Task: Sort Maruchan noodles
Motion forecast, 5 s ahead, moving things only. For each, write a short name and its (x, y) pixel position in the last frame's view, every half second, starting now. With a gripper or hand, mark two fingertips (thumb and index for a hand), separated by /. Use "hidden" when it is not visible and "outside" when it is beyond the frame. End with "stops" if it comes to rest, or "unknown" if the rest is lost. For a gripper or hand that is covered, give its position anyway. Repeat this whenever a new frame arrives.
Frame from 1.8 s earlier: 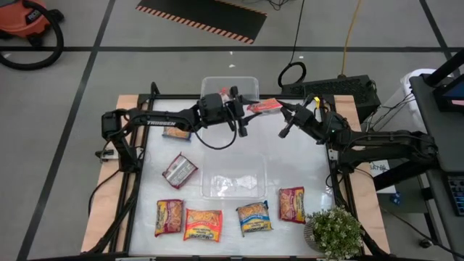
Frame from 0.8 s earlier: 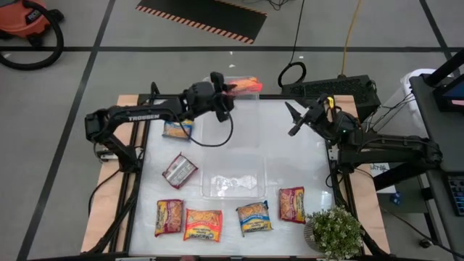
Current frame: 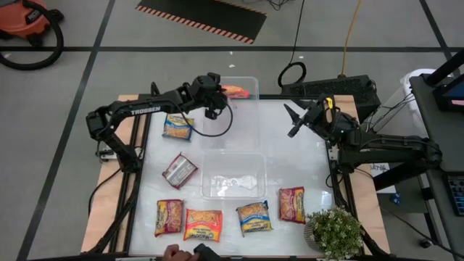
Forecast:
orange noodle packet: (231, 91) (228, 91) (225, 98) (227, 99) (228, 99) (228, 99) (233, 103) stops
human hand: (198, 254)/(178, 246) (197, 248)/(184, 242) (194, 246)/(180, 240) (179, 257)/(170, 254) outside (186, 254)/(186, 242) outside outside outside outside outside
robot's left gripper: (225, 89)/(225, 96) (222, 89)/(220, 95) (220, 86)/(216, 96) (213, 84)/(213, 95) (228, 84)/(229, 88) (221, 89)/(221, 90) (208, 102)/(209, 103) (199, 107)/(199, 108) (187, 144)/(187, 145) (181, 184)/(181, 185) (185, 227)/(183, 229)
robot's right gripper: (284, 103)/(289, 98) (284, 104)/(289, 98) (284, 104)/(289, 98) (284, 104)/(289, 98) (284, 103)/(289, 97) (284, 104)/(288, 99) (283, 105)/(288, 99) (282, 107)/(287, 102) (281, 111)/(285, 105) (275, 125)/(278, 118) (275, 134)/(276, 127)

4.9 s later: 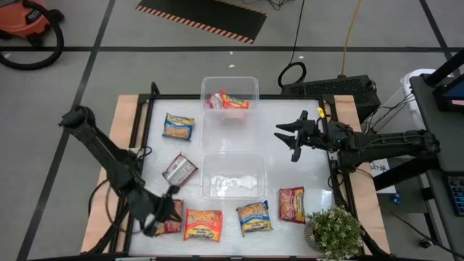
orange noodle packet: (203, 225) (203, 225) (204, 225) (207, 227) (210, 228) (207, 221) (204, 214) (202, 210) (199, 205) (201, 178) (210, 144)
robot's left gripper: (182, 221)/(182, 223) (191, 218)/(188, 227) (189, 208)/(186, 216) (194, 213)/(190, 221) (196, 217)/(196, 218) (199, 206)/(199, 207) (198, 201)/(198, 201) (197, 198)/(197, 198) (194, 195)/(194, 195) (199, 162)/(199, 162) (202, 132)/(202, 132)
robot's right gripper: (274, 133)/(276, 126) (275, 134)/(276, 127) (275, 134)/(276, 127) (274, 136)/(276, 129) (274, 136)/(275, 129) (274, 136)/(276, 129) (271, 135)/(273, 129) (263, 135)/(265, 129) (261, 136)/(263, 130) (253, 145)/(254, 138) (230, 156)/(233, 143)

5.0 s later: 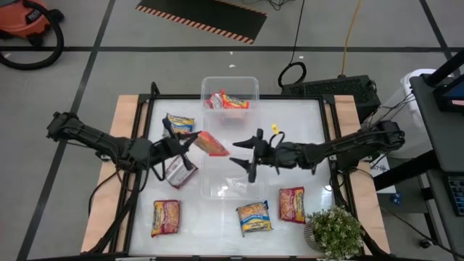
orange noodle packet: (210, 144) (211, 138) (213, 130) (222, 114) (226, 97) (227, 94) (226, 98) stops
robot's left gripper: (202, 132)/(202, 132) (204, 127)/(204, 127) (204, 121)/(204, 121) (208, 109)/(208, 109) (214, 91)/(214, 91) (214, 87)/(214, 87) (213, 90)/(213, 90) (210, 90)/(213, 94) (202, 87)/(206, 93) (183, 104)/(188, 111) (164, 126)/(169, 131)
robot's right gripper: (230, 156)/(233, 143) (223, 150)/(226, 139) (224, 135)/(225, 134) (235, 112)/(235, 112) (241, 88)/(241, 88) (241, 90)/(241, 90) (239, 93)/(240, 91) (238, 95)/(241, 91) (241, 103)/(243, 98) (243, 132)/(244, 126) (243, 146)/(244, 139)

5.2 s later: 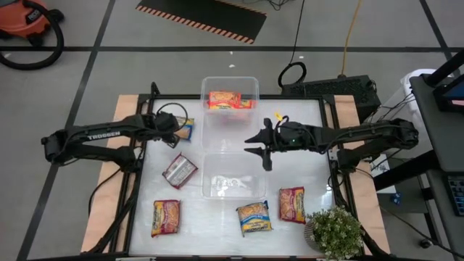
blue noodle packet: (178, 127) (179, 127) (181, 126) (183, 126) (186, 125) (186, 125) (187, 125) (187, 125) (186, 125) (185, 123) (188, 121)
robot's left gripper: (162, 129)/(168, 133) (158, 139)/(164, 143) (160, 134)/(166, 137) (166, 133)/(171, 137) (170, 132)/(175, 137) (169, 129)/(174, 134) (171, 130)/(174, 133) (173, 130)/(174, 130) (177, 119)/(177, 119) (177, 116)/(177, 116) (178, 108)/(178, 108)
robot's right gripper: (244, 149)/(244, 143) (245, 162)/(245, 155) (246, 164)/(245, 157) (246, 164)/(245, 157) (247, 164)/(246, 157) (247, 165)/(247, 158) (247, 165)/(246, 158) (247, 165)/(246, 157) (247, 163)/(246, 155) (246, 157)/(247, 149) (237, 160)/(238, 151)

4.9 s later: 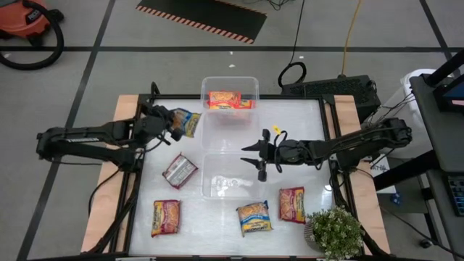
blue noodle packet: (185, 122) (197, 120) (214, 126) (222, 129) (225, 133) (225, 137) stops
robot's left gripper: (177, 110)/(177, 110) (188, 106)/(188, 106) (207, 112)/(207, 112) (214, 115)/(214, 115) (217, 120)/(217, 121) (212, 121)/(216, 124) (201, 122)/(204, 126) (193, 126)/(196, 131) (194, 132)/(197, 137) (195, 136)/(197, 141) (195, 136)/(197, 141)
robot's right gripper: (241, 158)/(242, 150) (234, 156)/(236, 146) (251, 151)/(252, 141) (260, 150)/(261, 140) (262, 152)/(263, 142) (262, 152)/(263, 142) (263, 159)/(264, 148) (265, 186)/(266, 176) (267, 219)/(268, 208) (271, 231)/(273, 220) (271, 233)/(273, 220)

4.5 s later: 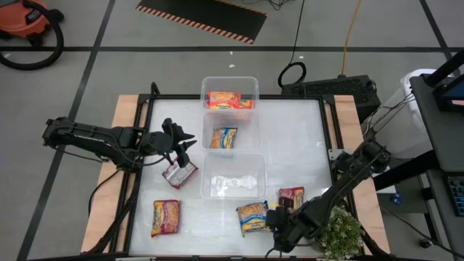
blue noodle packet: (254, 217) (253, 217) (252, 216) (252, 217) (254, 218) (247, 207) (246, 163) (238, 134) (236, 127) (232, 130) (228, 132)
robot's left gripper: (195, 136)/(197, 141) (195, 136)/(197, 141) (195, 136)/(197, 141) (195, 136)/(197, 141) (195, 136)/(197, 141) (195, 138)/(197, 143) (198, 129)/(200, 134) (198, 123)/(200, 128) stops
robot's right gripper: (272, 231)/(273, 221) (271, 233)/(273, 220) (269, 232)/(270, 222) (267, 223)/(267, 223) (266, 228)/(266, 228) (262, 212)/(262, 212) (263, 170)/(263, 170) (252, 134)/(252, 134) (244, 118)/(244, 118) (235, 123)/(235, 123) (233, 127)/(233, 127)

